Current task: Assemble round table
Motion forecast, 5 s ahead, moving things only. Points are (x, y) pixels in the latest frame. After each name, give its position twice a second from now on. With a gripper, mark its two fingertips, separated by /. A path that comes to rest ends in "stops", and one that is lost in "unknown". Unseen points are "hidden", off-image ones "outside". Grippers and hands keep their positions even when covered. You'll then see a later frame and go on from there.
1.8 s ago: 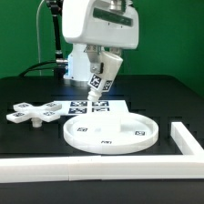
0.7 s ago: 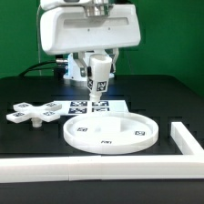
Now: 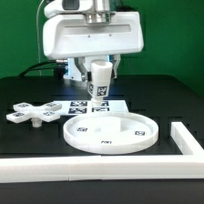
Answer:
white cylindrical table leg: (100, 82) (108, 85) (109, 90) (110, 95) (111, 99) (110, 102) (107, 103) (102, 103) (95, 105) stops
white round tabletop: (111, 133) (111, 133) (111, 133) (111, 133) (110, 132) (108, 132) (104, 131) (99, 132) (92, 133) stops
gripper: (87, 80)/(106, 78) (98, 83)/(118, 81) (98, 88)/(117, 86) (98, 92)/(118, 90) (101, 95)/(121, 93) (101, 99)/(120, 98) (97, 99)/(116, 98) (89, 99)/(108, 98) (85, 101)/(104, 102) (85, 99)/(114, 98) (88, 83)/(119, 81)

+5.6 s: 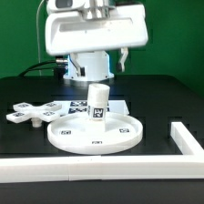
gripper: (85, 75)/(116, 71) (80, 68)/(112, 64) (80, 69)/(109, 69) (83, 71)/(112, 71) (87, 73)/(118, 69) (87, 81)/(117, 77) (80, 82)/(110, 79) (82, 90)/(111, 86) (83, 94)/(111, 90) (90, 94)/(108, 91) (89, 93)/(109, 92)

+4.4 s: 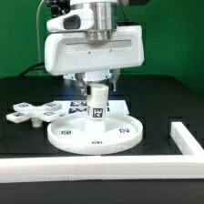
white cylindrical table leg: (98, 105) (98, 105) (109, 105) (124, 106) stops
white round tabletop: (95, 133) (96, 133) (110, 134) (124, 135) stops
gripper: (90, 94)/(108, 91) (89, 94)/(108, 91) (100, 93)/(119, 92) (118, 92)/(132, 92) (118, 92)/(126, 93) (123, 92)/(123, 94) (116, 91)/(131, 92) (112, 92)/(139, 92) (116, 91)/(148, 86) (116, 95)/(142, 87) (117, 97)/(135, 88)

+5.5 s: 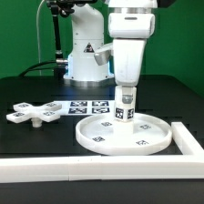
gripper: (128, 101)/(129, 92) (131, 101)/(124, 93) (128, 101)/(122, 95) (125, 100)/(128, 95) (120, 98)/(135, 96) (118, 98)/(136, 97) (115, 97)/(135, 99) (119, 96)/(135, 100) (120, 96)/(129, 101) (126, 96)/(125, 101) (130, 95)/(131, 103)

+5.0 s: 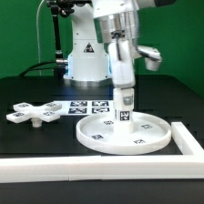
gripper: (130, 95)/(131, 103) (125, 96)/(138, 102) (115, 97)/(144, 98) (112, 99)/(144, 97) (112, 101)/(140, 95) (114, 102)/(135, 95) (119, 103)/(127, 95) (126, 104)/(122, 96) (129, 105)/(116, 97) (124, 104)/(117, 99) (117, 103)/(120, 99)

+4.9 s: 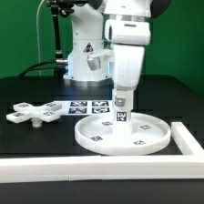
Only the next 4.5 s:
gripper: (119, 104)/(118, 99) (116, 102)/(127, 99) (115, 101)/(131, 99) (114, 101)/(134, 100) (117, 100)/(135, 101) (120, 99)/(133, 102) (125, 99)/(131, 103) (128, 98)/(131, 103) (126, 89)/(137, 96) (126, 90)/(137, 97)

